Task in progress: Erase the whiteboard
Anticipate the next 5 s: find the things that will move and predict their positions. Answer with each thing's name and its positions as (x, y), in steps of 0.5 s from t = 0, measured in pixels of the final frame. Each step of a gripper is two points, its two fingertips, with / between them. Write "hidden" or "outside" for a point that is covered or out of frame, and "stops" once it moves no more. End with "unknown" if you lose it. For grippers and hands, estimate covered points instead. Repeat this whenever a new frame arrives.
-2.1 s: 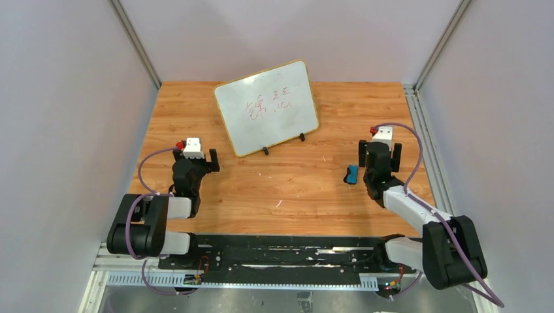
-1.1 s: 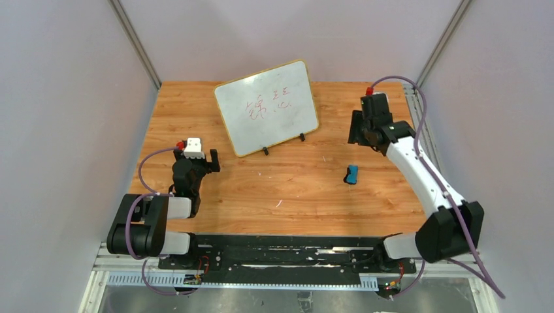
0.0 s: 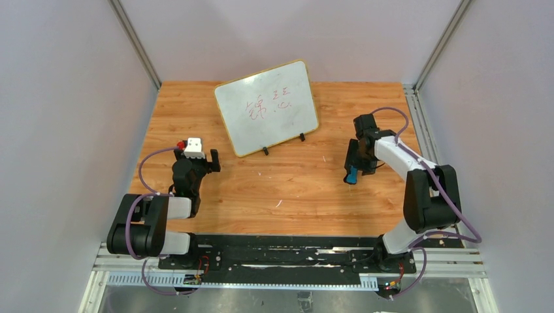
blue eraser: (351, 175) (351, 175) (350, 175) (349, 175) (349, 175) (350, 172) (353, 159) (355, 155) stops
robot's left gripper: (193, 150)/(217, 152) (193, 150)/(217, 152) (193, 150)/(217, 152) (193, 150)/(217, 152) (193, 150)/(217, 152) (193, 150)/(217, 152) (199, 141)/(220, 146) (203, 105)/(218, 114) (212, 113)/(218, 116) (216, 105)/(220, 108) (226, 101)/(230, 104)
robot's right gripper: (349, 170)/(362, 174) (350, 171)/(361, 175) (348, 171)/(358, 174) (349, 172)/(356, 174) (346, 175)/(352, 176) (349, 173)/(353, 174) (352, 158)/(356, 158) (354, 153)/(358, 153) stops

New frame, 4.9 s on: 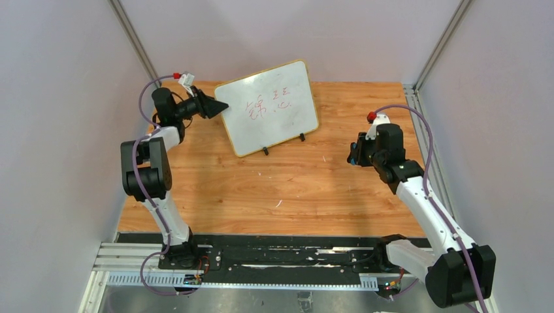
blue eraser: (353, 154) (353, 154) (352, 152) (347, 143) (326, 112) (304, 89) (289, 96) (281, 96) (287, 92) (289, 91) (271, 98)
robot's left gripper: (223, 101)/(228, 104) (227, 105)/(229, 106) (230, 108)/(230, 108) (227, 109)/(227, 109) stops
robot's right gripper: (352, 153)/(356, 153) (352, 153)/(356, 153) (352, 151)/(356, 150) (347, 145)/(351, 145) (322, 110)/(325, 109) (299, 86)/(302, 85) (286, 97)/(289, 96) (279, 96)/(282, 95) (285, 92)/(288, 91) (288, 90)/(291, 88) (271, 97)/(274, 95)

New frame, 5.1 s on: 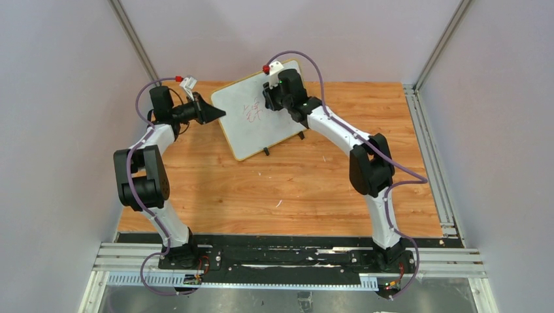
blue eraser: (268, 99) (264, 102) (283, 94) (294, 96) (282, 103) (275, 107) (285, 106) (294, 106) (265, 120) (282, 111) (265, 113)
robot's right gripper: (266, 99)/(269, 98) (261, 102)/(264, 100) (285, 92)/(288, 90) (294, 95)/(298, 93) (279, 103)/(283, 101) (270, 108)/(273, 106) (297, 103)/(300, 102) (293, 105)/(296, 104) (261, 122)/(264, 120) (282, 110)/(286, 109) (283, 102)/(286, 100)

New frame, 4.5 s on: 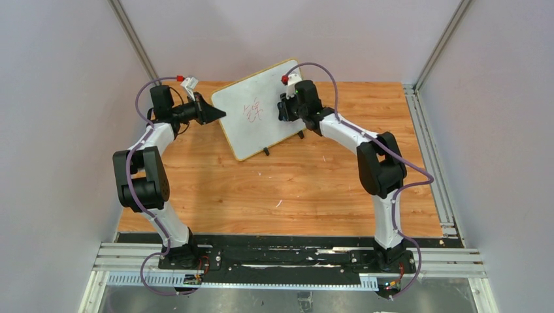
blue eraser: (282, 111) (265, 113) (247, 116) (246, 113) (263, 102) (254, 107) (248, 115) (258, 114) (256, 116) (247, 120) (251, 121)
robot's right gripper: (282, 110)/(285, 109) (283, 102)/(287, 101) (245, 112)/(248, 110) (248, 112)/(251, 110) (264, 101)/(267, 99) (250, 110)/(253, 108) (246, 116)/(249, 114) (267, 113)/(270, 111) (254, 118)/(257, 116) (245, 120)/(248, 118) (263, 121)/(266, 119)

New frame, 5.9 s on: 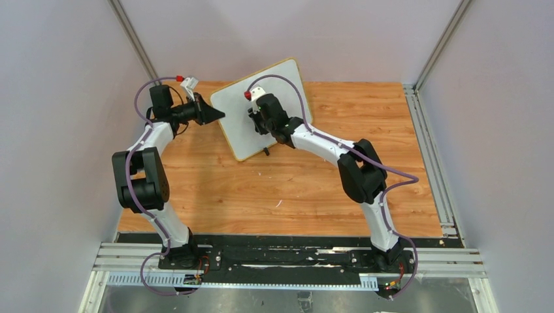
blue eraser: (256, 122) (250, 124) (260, 122) (306, 107) (322, 100) (353, 146) (360, 169) (359, 174) stops
robot's left gripper: (224, 114)/(224, 114) (224, 114)/(224, 114) (226, 113)/(226, 114) (226, 114)/(226, 114) (226, 114)/(226, 114) (226, 114)/(226, 114) (226, 114)/(226, 114) (226, 114)/(226, 114) (226, 113)/(226, 114) (222, 114)/(226, 117) (222, 122)/(228, 125)
robot's right gripper: (255, 125)/(258, 123) (247, 128)/(250, 125) (262, 121)/(265, 119) (306, 108)/(309, 107) (322, 98)/(326, 97) (356, 146)/(360, 146) (359, 173)/(363, 174) stops

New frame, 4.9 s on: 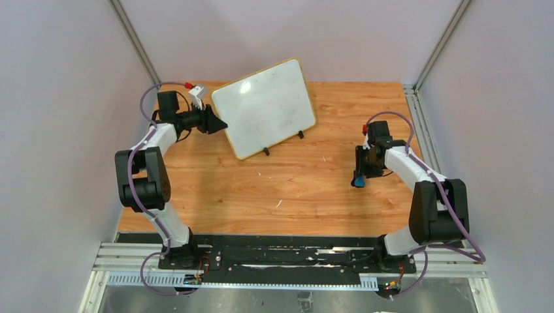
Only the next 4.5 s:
robot's left gripper: (222, 121)/(227, 124) (221, 124)/(226, 128) (199, 137)/(211, 141) (180, 145)/(197, 144) (188, 142)/(205, 141) (194, 156)/(215, 157) (193, 151)/(217, 152) stops
robot's right gripper: (357, 176)/(366, 177) (357, 176)/(365, 177) (367, 169)/(376, 170) (372, 170)/(381, 171) (375, 166)/(384, 167) (375, 164)/(384, 165) (378, 162)/(387, 164) (374, 162)/(383, 162) (374, 155)/(382, 155) (367, 158)/(385, 158)

